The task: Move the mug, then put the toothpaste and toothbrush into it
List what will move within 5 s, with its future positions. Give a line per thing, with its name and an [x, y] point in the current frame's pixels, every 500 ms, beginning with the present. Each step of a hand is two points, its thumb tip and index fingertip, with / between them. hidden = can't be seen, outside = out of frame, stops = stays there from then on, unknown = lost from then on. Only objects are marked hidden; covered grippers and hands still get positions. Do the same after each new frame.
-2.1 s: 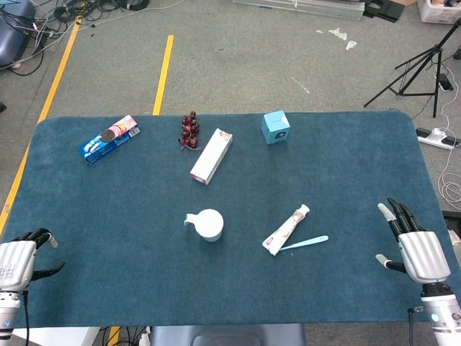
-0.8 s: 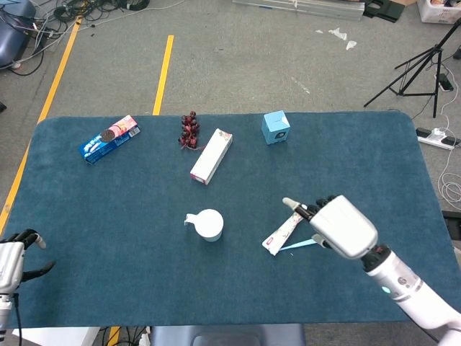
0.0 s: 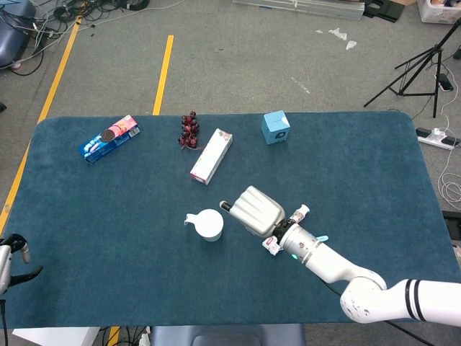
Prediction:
white mug: [207, 224] [207, 224] [207, 224] [207, 224] [207, 224] [207, 224] [206, 224] [206, 223] [208, 222] [213, 218] [217, 215]
left robot hand: [43, 267]/[27, 262] [40, 268]/[23, 266] [37, 269]/[20, 267] [34, 270]/[16, 268] [32, 270]/[14, 269] [29, 270]/[9, 269] stops
right robot hand: [247, 228]/[221, 204] [236, 229]/[214, 211] [231, 231]/[210, 215] [229, 232]/[208, 219] [227, 232]/[207, 219] [223, 232]/[206, 220] [220, 231]/[206, 221] [219, 231]/[208, 221] [219, 230]/[211, 222] [221, 229]/[215, 222] [224, 227]/[218, 221]

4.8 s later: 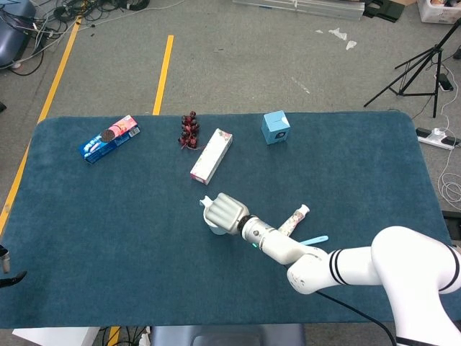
white mug: [217, 216] [218, 214] [218, 212] [219, 211] [223, 217] [234, 239] [245, 259] [254, 268] [258, 269] stops
right robot hand: [224, 228]/[218, 221] [225, 226]/[219, 220] [225, 225]/[220, 218] [226, 224]/[220, 217] [231, 232]/[223, 223] [242, 253]/[234, 244] [253, 273]/[244, 264] [262, 282]/[253, 273] [266, 283]/[256, 275] [270, 284]/[255, 273] [277, 276]/[256, 261]

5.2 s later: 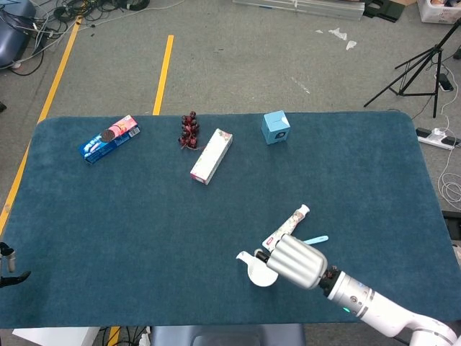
right robot hand: [280, 271]/[257, 253] [294, 235]/[273, 213] [291, 227]/[271, 208] [290, 230]/[272, 212] [291, 234]/[274, 218] [290, 236]/[272, 221] [290, 236]/[273, 222] [288, 235]/[272, 223] [287, 234]/[274, 224] [286, 233]/[274, 222] [288, 231]/[274, 218]

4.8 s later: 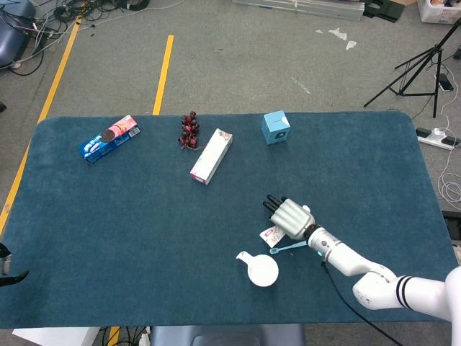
white toothpaste tube: [285, 226] [287, 221] [288, 219] [289, 221] [290, 235] [286, 258] [277, 272] [271, 273] [268, 271] [265, 269] [261, 270]
right robot hand: [287, 231]/[274, 220] [289, 230]/[274, 215] [290, 229]/[273, 212] [290, 232]/[272, 213] [291, 246]/[272, 226] [288, 270]/[267, 251] [281, 285]/[259, 269] [275, 285]/[254, 270] [274, 283]/[253, 267] [271, 280]/[250, 264] [268, 280]/[246, 264]

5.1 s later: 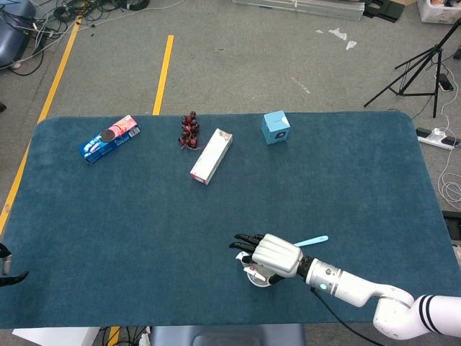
right robot hand: [267, 280]/[246, 265] [269, 280]/[249, 263] [269, 279]/[249, 263] [270, 280]/[249, 263] [271, 280]/[248, 263] [272, 280]/[244, 262] [272, 277]/[246, 257] [283, 257]/[261, 236] [301, 231]/[285, 210] [298, 238]/[284, 219] [298, 246]/[287, 232]

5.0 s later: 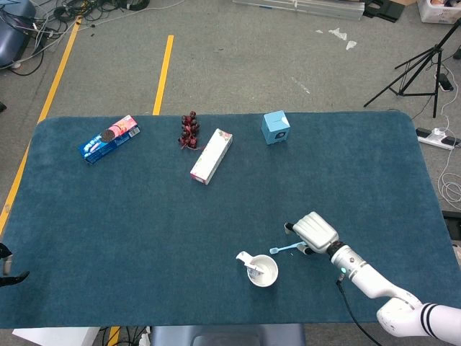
light blue toothbrush: [299, 244] [299, 244] [299, 244] [299, 245] [299, 245] [300, 244] [301, 236] [300, 230] [290, 243] [279, 259] [275, 268]
right robot hand: [298, 246]/[287, 232] [301, 250]/[290, 237] [299, 251]/[291, 239] [298, 250]/[293, 242] [297, 249]/[295, 244] [298, 249]/[297, 242] [299, 241]/[297, 235] [297, 235]/[296, 229] [289, 248]/[287, 240] [280, 264]/[277, 255] [277, 271]/[274, 262]

